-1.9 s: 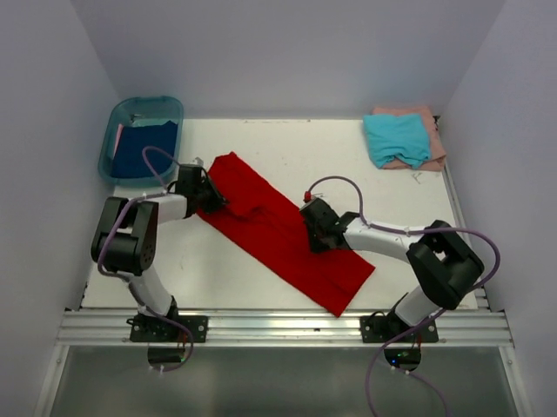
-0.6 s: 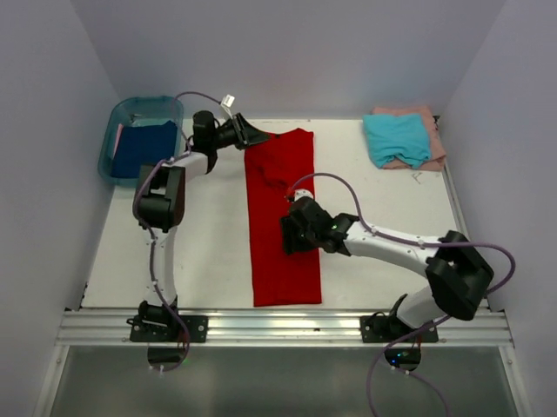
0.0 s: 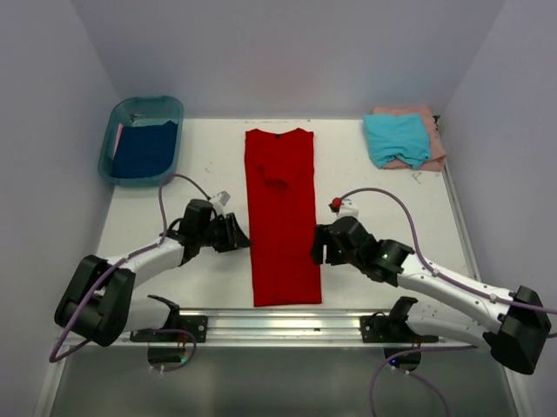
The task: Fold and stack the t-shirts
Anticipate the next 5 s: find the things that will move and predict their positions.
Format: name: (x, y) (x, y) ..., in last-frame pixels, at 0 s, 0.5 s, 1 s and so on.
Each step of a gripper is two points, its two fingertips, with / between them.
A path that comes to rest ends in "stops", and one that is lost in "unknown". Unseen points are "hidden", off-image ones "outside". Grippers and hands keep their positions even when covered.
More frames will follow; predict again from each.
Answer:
red t-shirt: (283, 218) (283, 218) (283, 218) (283, 218) (283, 217) (282, 208) (281, 195) (281, 190) (281, 186) stops
robot's left gripper: (245, 244)/(251, 243) (249, 272)/(256, 271) (247, 300)/(256, 298) (257, 307)/(263, 305) (258, 306)/(258, 306) (262, 276)/(262, 276) (254, 237)/(254, 237) (250, 215)/(250, 215) (251, 202)/(251, 202) (235, 173)/(260, 170) (224, 176)/(250, 173)
robot's right gripper: (311, 251)/(331, 248) (313, 280)/(328, 281) (314, 293)/(326, 296) (316, 298)/(318, 298) (318, 299)/(319, 299) (310, 271)/(310, 271) (314, 234)/(314, 234) (307, 210)/(307, 210) (302, 194)/(302, 194) (301, 169)/(327, 172) (309, 181)/(336, 183)

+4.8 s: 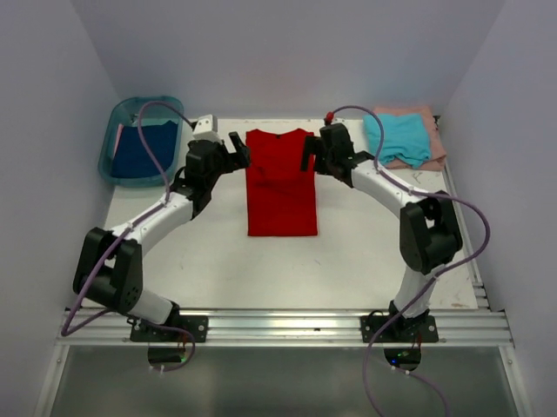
red t-shirt: (281, 183) (281, 183) (281, 183) (281, 183) (281, 183) (281, 183) (280, 185) (279, 203) (280, 222) (279, 221) (274, 211)
robot's left gripper: (221, 154)/(248, 150) (227, 215)/(251, 214) (240, 232)/(261, 230) (246, 226)/(265, 223) (247, 227)/(263, 224) (247, 229)/(263, 226) (256, 234)/(259, 233) (256, 249)/(256, 249) (257, 277)/(257, 277) (248, 243)/(248, 243) (237, 203)/(237, 203)
robot's right gripper: (303, 164)/(330, 167) (310, 211)/(336, 213) (304, 227)/(325, 233) (307, 229)/(316, 232) (308, 229)/(317, 232) (314, 231)/(321, 233) (311, 229)/(311, 229) (322, 237)/(322, 237) (322, 260)/(322, 260) (320, 230)/(320, 230) (307, 189)/(307, 189)

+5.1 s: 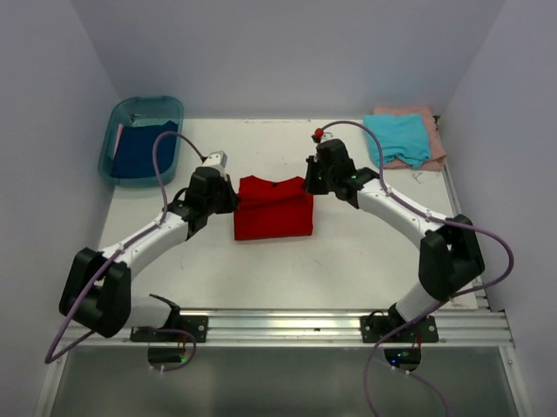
red t-shirt: (273, 208) (274, 199) (278, 193) (278, 193) (278, 193) (278, 192) (278, 191) (277, 196) (321, 159) (374, 114) (405, 109)
robot's left gripper: (238, 199)/(238, 199) (249, 171)/(249, 171) (233, 158)/(252, 153) (240, 175)/(255, 172) (268, 185)/(279, 183) (265, 190)/(278, 187) (266, 190)/(279, 188) (267, 193)/(279, 192) (255, 182)/(272, 182) (245, 208)/(264, 207) (243, 217)/(261, 216)
robot's right gripper: (305, 186)/(305, 186) (309, 178)/(309, 178) (302, 169)/(327, 172) (300, 193)/(305, 194) (300, 212)/(324, 216) (295, 192)/(314, 199) (293, 194)/(299, 198) (295, 199)/(295, 200) (332, 151)/(332, 151) (384, 102)/(384, 102) (414, 96)/(414, 96)

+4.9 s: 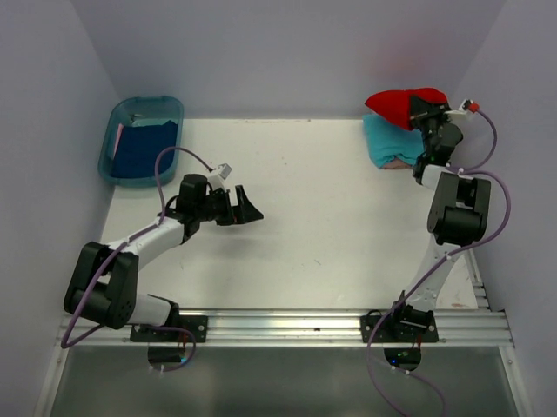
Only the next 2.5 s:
red t-shirt: (406, 107) (401, 120) (397, 128) stops
robot's right gripper: (412, 96)/(412, 97) (420, 84)/(420, 84) (397, 137)/(398, 138) (408, 123)/(419, 142) (340, 170)/(363, 175) unknown

